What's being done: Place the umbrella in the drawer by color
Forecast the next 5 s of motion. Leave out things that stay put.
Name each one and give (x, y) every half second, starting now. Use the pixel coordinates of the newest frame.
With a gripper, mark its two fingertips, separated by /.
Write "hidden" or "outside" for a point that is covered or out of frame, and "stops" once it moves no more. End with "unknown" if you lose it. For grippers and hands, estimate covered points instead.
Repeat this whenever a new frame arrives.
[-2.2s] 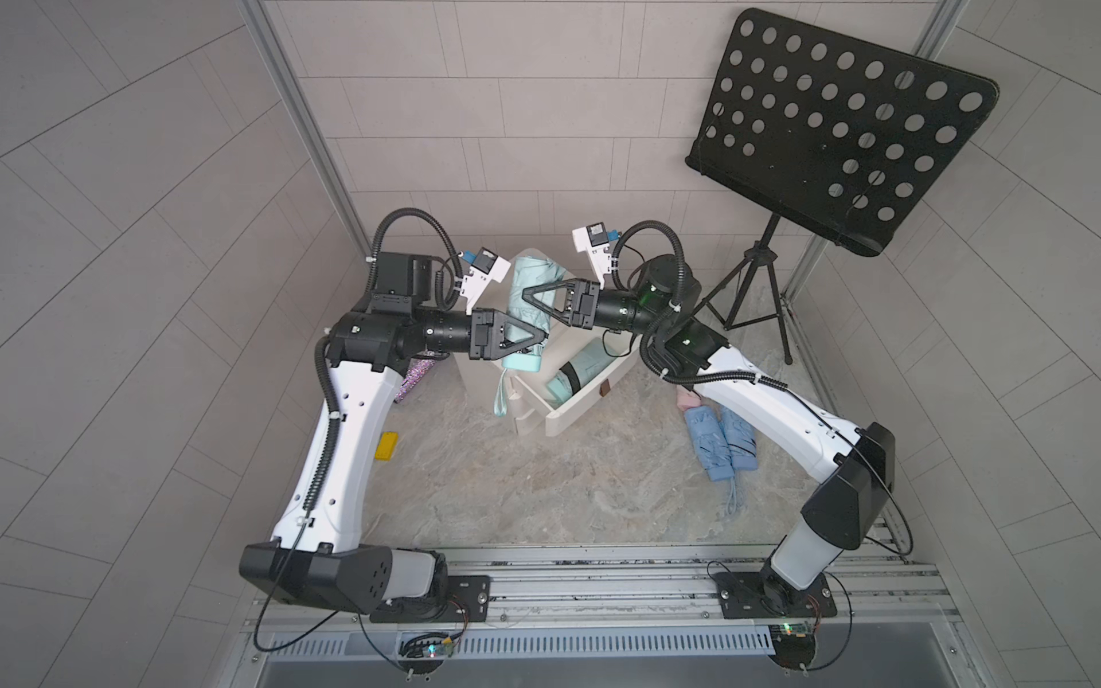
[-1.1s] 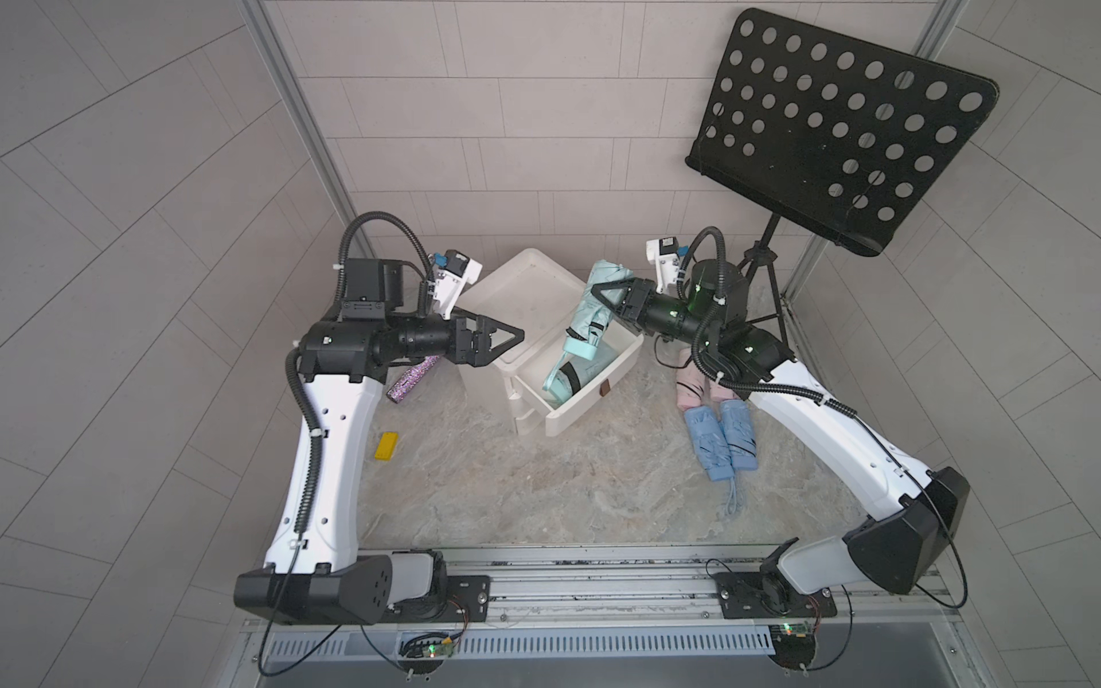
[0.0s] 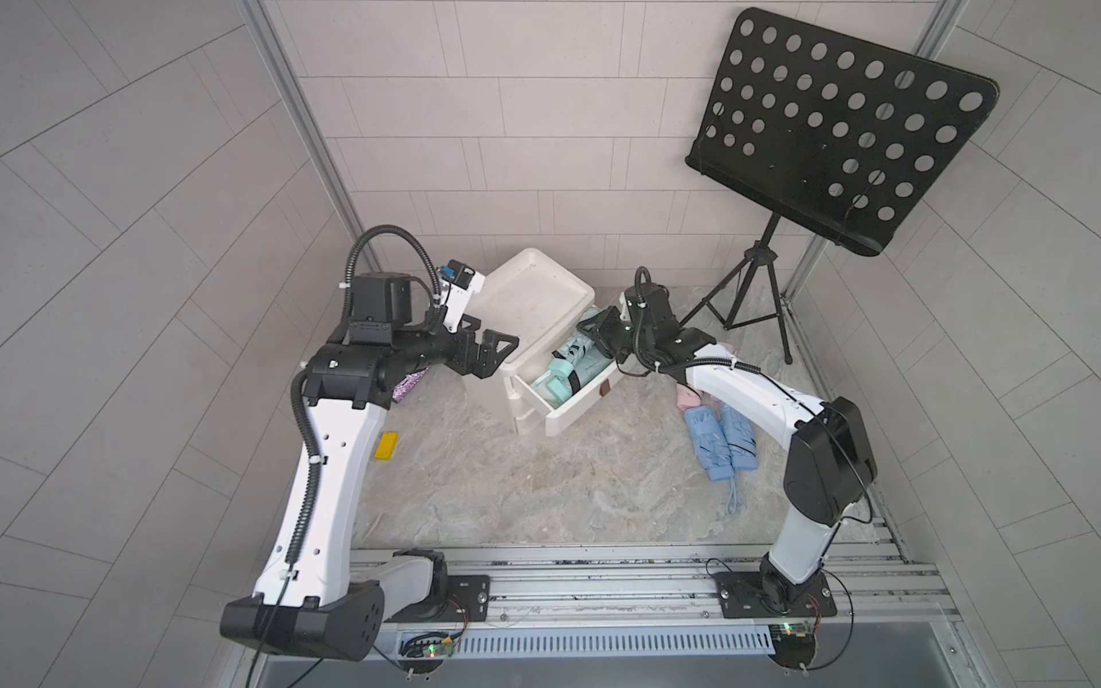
left gripper: (520, 339)/(509, 346) (520, 342)/(511, 349) (517, 338)/(508, 345) (506, 313)/(498, 322) (487, 280)/(482, 289) stops
right gripper: (576, 325)/(588, 332) (567, 320)/(587, 337) (576, 306)/(594, 324) (613, 292)/(621, 310) (624, 351)/(629, 359) (617, 375)/(621, 379) (603, 379)/(606, 382) (601, 370)/(605, 373) (605, 359)/(609, 362) (621, 343)/(623, 347) (619, 331)/(621, 337)

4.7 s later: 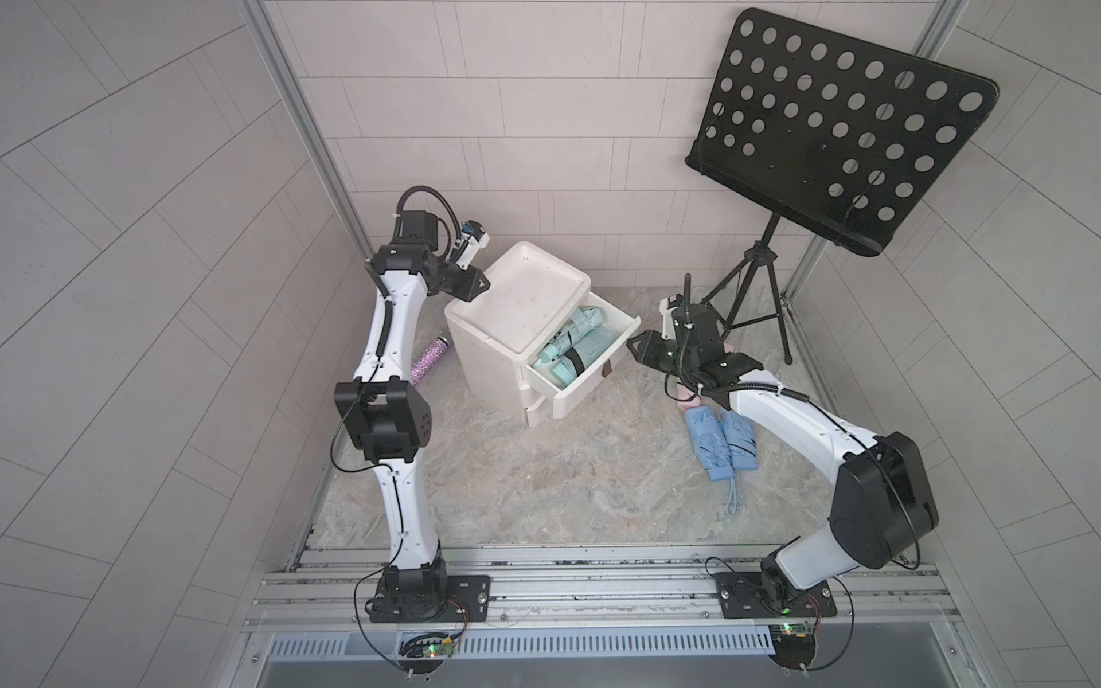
white top drawer: (580, 353) (569, 344) (559, 342) (563, 346) (563, 346) (542, 330) stops
right gripper: (626, 341)/(628, 346) (612, 323)/(614, 329) (595, 323)/(597, 329) (612, 339)/(614, 344) (594, 353)/(595, 356) (571, 341)/(575, 344) (587, 353)/(590, 358) (586, 362)/(591, 369) (571, 365)/(578, 375) stops

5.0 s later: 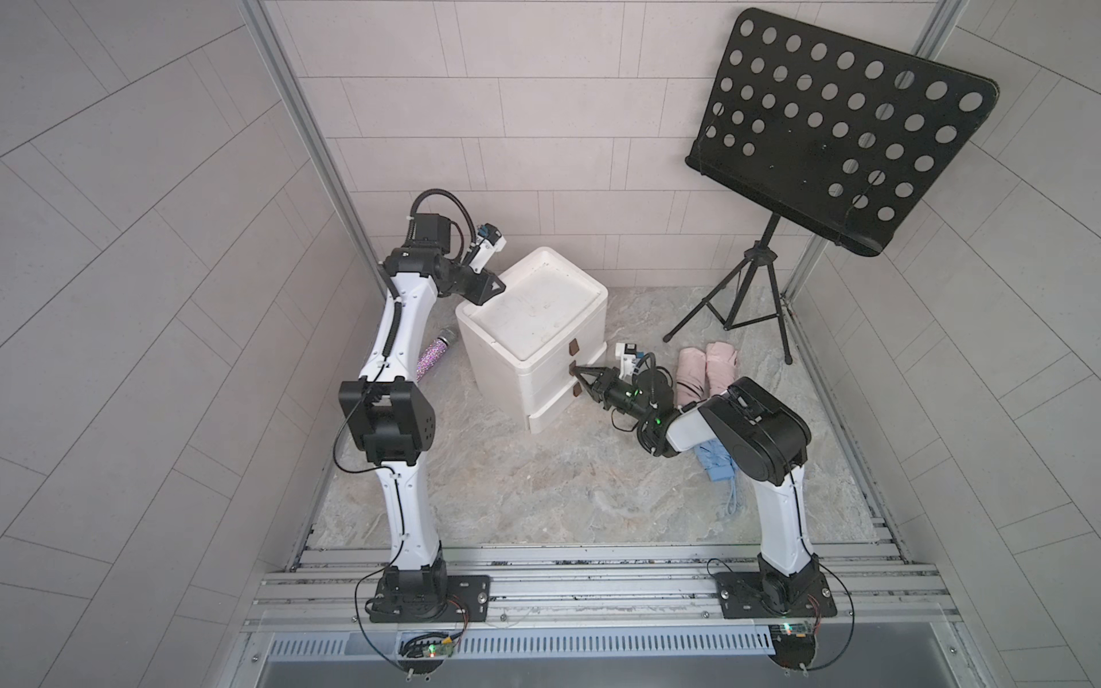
white middle drawer: (544, 353) (550, 359) (571, 377) (585, 389) stops
left gripper: (506, 286)/(504, 289) (506, 286)/(504, 289) (506, 287)/(504, 290) (506, 287)/(504, 291) (510, 287)/(507, 292) (504, 273)/(500, 280) (486, 265)/(483, 273) (502, 304)/(495, 310) (545, 367)/(534, 369) (566, 402)/(553, 401) (570, 403)/(557, 401)
right gripper: (571, 366)/(573, 370) (578, 370)/(580, 373) (601, 389)/(603, 393) (618, 406)/(620, 410) (622, 409)/(626, 414) (643, 395)/(650, 401) (673, 381)/(684, 387) (689, 409)/(711, 409) (691, 424)/(717, 422) (687, 427)/(717, 425) (688, 419)/(709, 418)

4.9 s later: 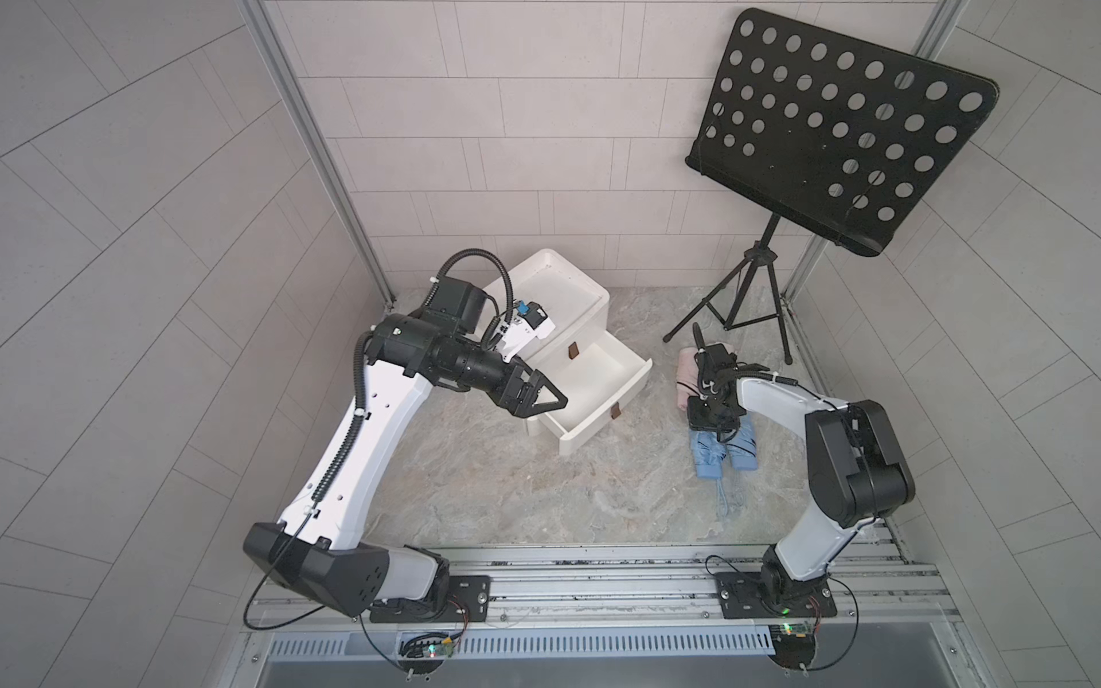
blue folded umbrella: (705, 440) (688, 407) (637, 373) (602, 359) (585, 358) (576, 353) (576, 349) (575, 345) (576, 343) (583, 341) (608, 351)
left gripper: (568, 402)/(554, 401) (581, 404)/(567, 402) (598, 382)/(585, 383) (608, 373)/(594, 376) (612, 366)/(597, 370) (588, 356)/(578, 361) (587, 352)/(577, 357) (585, 349)/(577, 353) (585, 346)/(576, 350) (584, 350)/(571, 355) (543, 325)/(533, 332)
right gripper: (692, 427)/(714, 425) (673, 386)/(691, 389) (621, 348)/(634, 353) (590, 334)/(602, 340) (575, 332)/(587, 339) (568, 327)/(581, 339) (571, 330)/(582, 340) (575, 333)/(583, 342) (571, 326)/(578, 335) (576, 323)/(583, 331) (603, 334)/(611, 339)

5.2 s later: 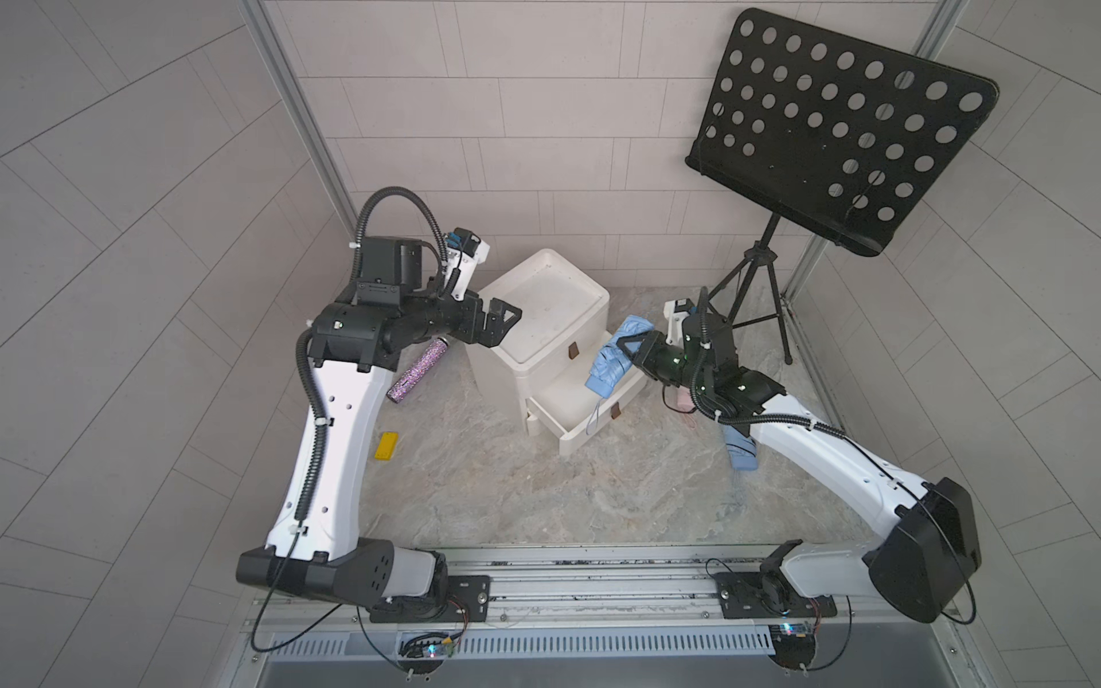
blue folded umbrella: (619, 356) (600, 363) (583, 366) (578, 376) (589, 384) (597, 390) stops
blue folded umbrella with dark stripes: (738, 435) (738, 435) (738, 435) (738, 435) (738, 435) (738, 435) (738, 435) (738, 435) (737, 434) (718, 406) (647, 359)
left gripper: (523, 311)/(514, 320) (520, 320)/(511, 327) (520, 320)/(511, 327) (520, 320)/(511, 327) (524, 322)/(515, 329) (541, 337)/(530, 343) (571, 381)/(557, 383) (575, 393)/(561, 393) (575, 394)/(561, 394) (569, 388)/(557, 390) (569, 373)/(557, 375)
right gripper: (616, 339)/(624, 344) (600, 349)/(612, 356) (583, 354)/(595, 361) (584, 343)/(603, 359) (622, 327)/(636, 342) (692, 352)/(703, 364) (720, 407)/(741, 413) (717, 417)/(748, 422) (721, 421)/(746, 423) (703, 393)/(722, 396) (632, 345)/(646, 350)

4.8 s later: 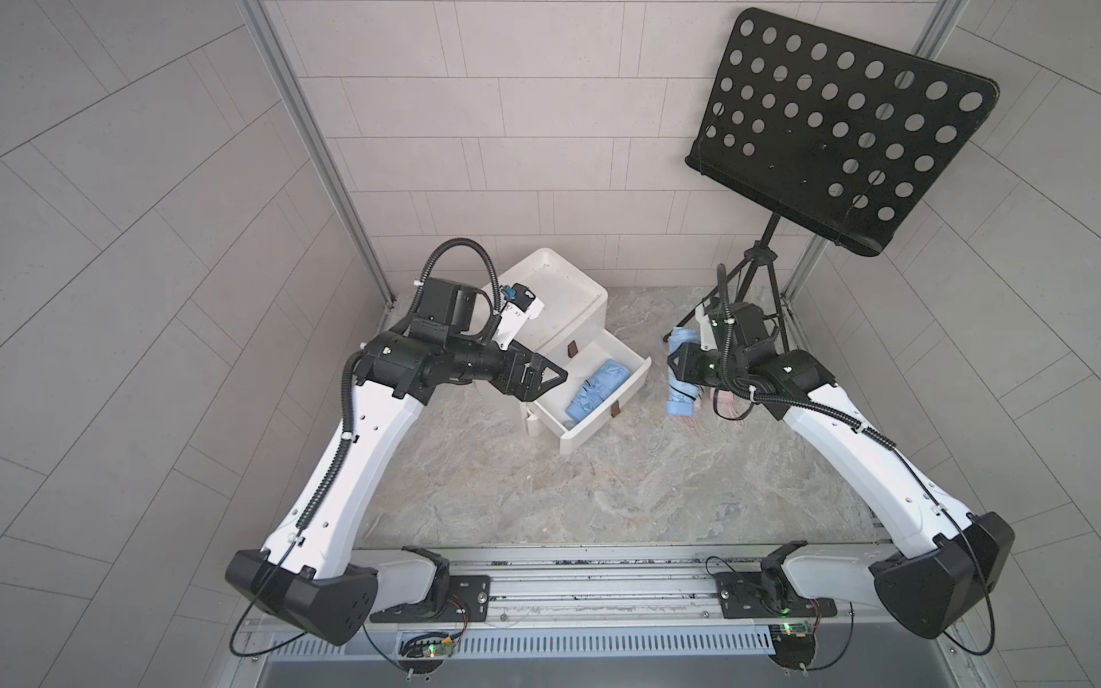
blue folded umbrella with dark stripes: (683, 372) (594, 341) (555, 338) (546, 334) (543, 328) (551, 333) (558, 336) (566, 334) (630, 323) (602, 353) (578, 369)
left gripper: (568, 375)/(556, 377) (571, 370)/(559, 372) (571, 363)/(558, 367) (559, 353)/(548, 359) (552, 347)/(543, 352) (560, 352)/(552, 356) (570, 357)/(560, 360) (566, 353)/(554, 358) (530, 337)/(521, 344) (523, 343)/(513, 350) (520, 344)/(511, 351)
right gripper: (667, 358)/(683, 363) (578, 325)/(590, 330) (541, 322)/(553, 329) (528, 320)/(543, 329) (564, 306)/(574, 319) (559, 320)/(568, 331) (549, 331)/(557, 339) (556, 325)/(563, 332) (621, 313)/(628, 320) (598, 345)/(609, 351) (576, 355)/(589, 363)

